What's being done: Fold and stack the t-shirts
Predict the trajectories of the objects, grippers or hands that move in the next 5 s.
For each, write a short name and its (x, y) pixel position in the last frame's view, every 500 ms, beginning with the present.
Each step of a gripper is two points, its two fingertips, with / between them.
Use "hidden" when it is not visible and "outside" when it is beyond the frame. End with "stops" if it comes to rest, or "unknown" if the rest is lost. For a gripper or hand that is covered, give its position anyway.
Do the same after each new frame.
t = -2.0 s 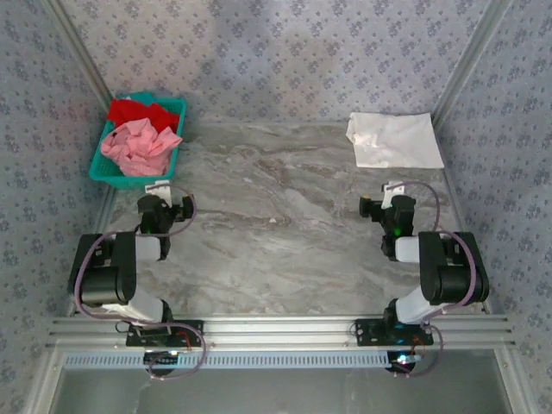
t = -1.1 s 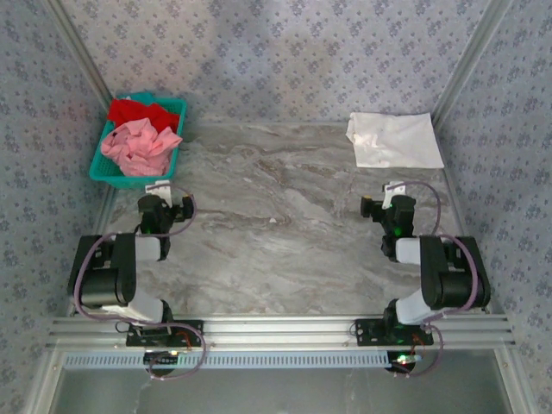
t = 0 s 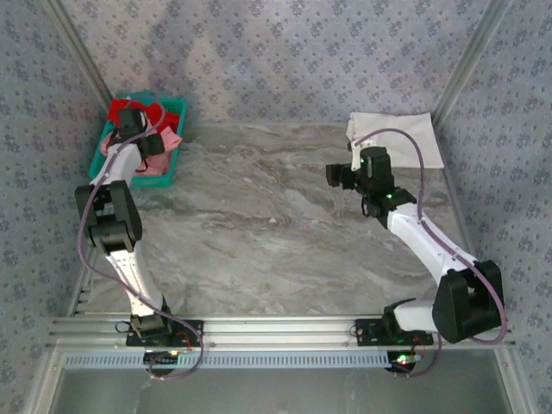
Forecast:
pink t-shirt: (141, 148) (142, 148) (157, 135) (238, 136) (298, 226) (298, 240) (298, 240) (298, 240) (285, 238) (278, 237) (276, 237)
robot's left gripper: (139, 148)/(156, 144) (140, 144)/(140, 144) (143, 84)/(143, 84) (224, 64)/(224, 64) (239, 109)/(245, 111) (209, 161)/(229, 163) (229, 218)/(244, 218) (236, 235)/(240, 234) (219, 232)/(219, 232) (210, 233)/(210, 233) (209, 233)/(209, 233)
robot's right gripper: (332, 166)/(361, 163) (334, 166)/(363, 162) (331, 162)/(359, 158) (336, 149)/(366, 146) (343, 150)/(373, 150) (302, 200)/(325, 192) (286, 272)/(304, 260) (293, 274)/(298, 271) (302, 251)/(308, 249) (281, 273)/(290, 265) (280, 294)/(287, 284)

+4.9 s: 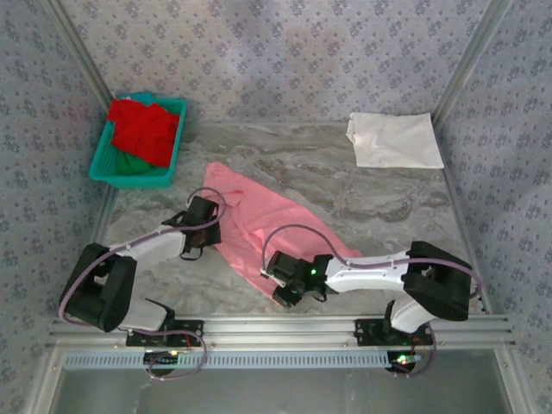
pink t-shirt: (277, 237) (274, 237) (277, 233) (287, 231) (296, 234) (295, 237) stops
robot's left gripper: (210, 233)/(210, 233) (207, 232)/(207, 232) (207, 232)/(207, 232) (208, 229)/(208, 229) (196, 229)/(211, 228) (232, 192)/(245, 195) (221, 181)/(233, 180) (231, 183)/(231, 183) (227, 174)/(227, 174) (222, 185)/(232, 184) (228, 187)/(228, 187)
robot's right gripper: (280, 295)/(287, 284) (285, 276)/(286, 276) (316, 221)/(317, 221) (384, 170)/(384, 170) (392, 174)/(392, 174) (371, 180)/(384, 184) (353, 197)/(367, 199) stops

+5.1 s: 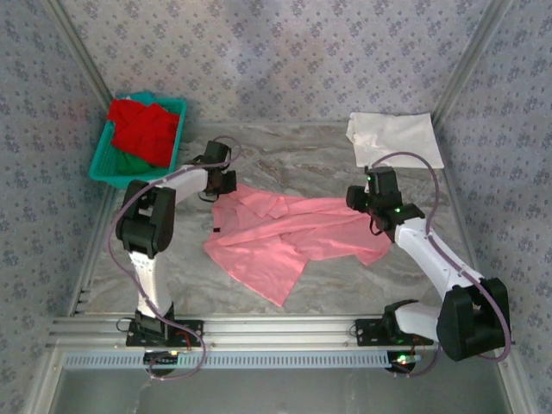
pink t-shirt: (293, 237) (287, 229) (287, 231) (287, 233) (284, 229) (282, 228) (281, 228) (273, 223) (276, 219) (276, 233) (272, 228)
robot's left gripper: (228, 187)/(228, 187) (226, 167)/(226, 167) (225, 177)/(225, 177) (225, 183)/(225, 183) (218, 171)/(218, 171) (218, 176)/(218, 176) (214, 177)/(214, 177) (201, 172)/(201, 172) (176, 163)/(176, 163) (143, 172)/(143, 172) (175, 125)/(175, 125)
robot's right gripper: (353, 193)/(368, 195) (382, 200)/(397, 207) (382, 203)/(393, 211) (384, 205)/(384, 206) (387, 194)/(393, 198) (369, 206)/(376, 211) (372, 199)/(372, 199) (378, 187)/(379, 188) (390, 172)/(391, 172) (426, 183)/(426, 183) (383, 135)/(383, 135)

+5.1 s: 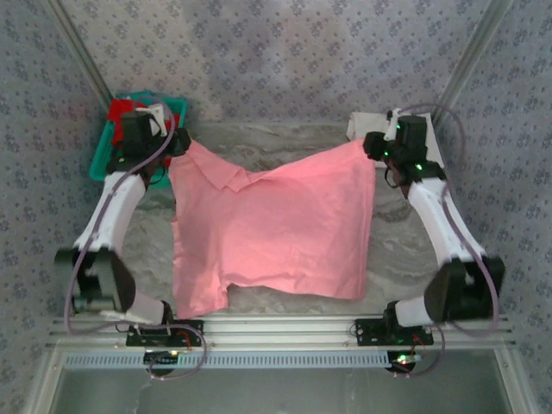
pink t-shirt: (271, 226) (255, 231) (255, 231) (255, 231) (255, 231) (255, 231) (255, 229) stops
robot's left gripper: (176, 136)/(185, 134) (189, 155)/(201, 152) (209, 185)/(220, 182) (211, 187)/(222, 183) (212, 187)/(221, 184) (216, 181)/(216, 181) (218, 168)/(218, 168) (234, 130)/(238, 130) (222, 146)/(227, 145) (224, 158)/(226, 157) (245, 147)/(247, 146)
robot's right gripper: (369, 138)/(377, 140) (351, 152)/(366, 155) (335, 191)/(349, 193) (334, 191)/(348, 193) (334, 191)/(347, 193) (334, 192)/(347, 194) (335, 192)/(348, 194) (336, 191)/(349, 193) (336, 192)/(348, 194) (335, 191)/(347, 193) (342, 193)/(354, 196)

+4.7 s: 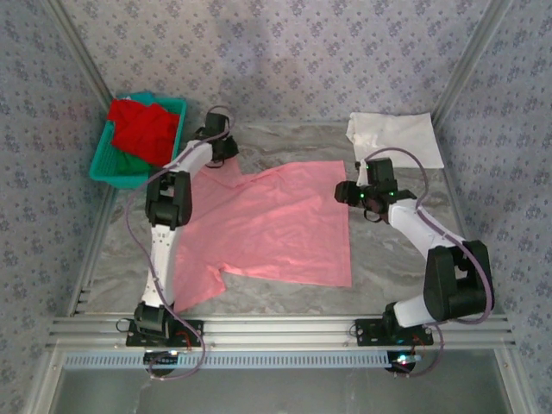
pink t-shirt: (254, 227) (254, 225) (254, 225) (254, 225) (254, 225) (254, 224) (254, 223) (254, 222) (254, 222) (257, 219) (260, 212)
robot's left gripper: (230, 153)/(232, 152) (251, 143)/(255, 142) (225, 119)/(228, 118) (241, 155)/(241, 155) (241, 159)/(241, 159) (240, 150)/(240, 150) (230, 127)/(230, 127) (217, 94)/(217, 94) (214, 175)/(214, 175) (219, 181)/(219, 181) (230, 161)/(230, 161)
robot's right gripper: (338, 192)/(350, 194) (342, 193)/(354, 196) (341, 192)/(353, 195) (333, 191)/(345, 193) (333, 189)/(344, 192) (339, 193)/(350, 196) (344, 194)/(355, 197) (344, 176)/(344, 177) (331, 177)/(331, 177) (333, 174)/(334, 174) (344, 159)/(344, 159)

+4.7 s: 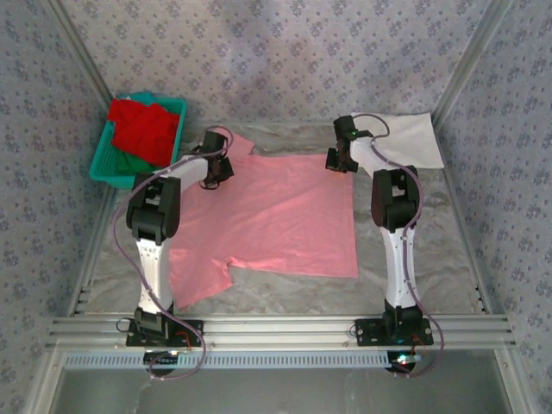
pink t-shirt: (258, 216) (261, 209) (263, 202) stops
robot's left gripper: (222, 176)/(222, 176) (229, 164)/(229, 164) (187, 193)/(197, 188) (175, 272)/(186, 265) (183, 285)/(191, 279) (186, 280)/(186, 280) (180, 266)/(180, 266) (177, 270)/(177, 270) (178, 269)/(178, 269) (179, 270)/(179, 270) (178, 261)/(178, 261)
robot's right gripper: (337, 169)/(337, 169) (342, 159)/(344, 159) (320, 185)/(335, 185) (319, 231)/(333, 226) (313, 228)/(327, 221) (318, 224)/(335, 218) (352, 243)/(366, 250) (351, 253)/(362, 260) (348, 255)/(358, 261) (352, 258)/(361, 263) (357, 257)/(358, 257)

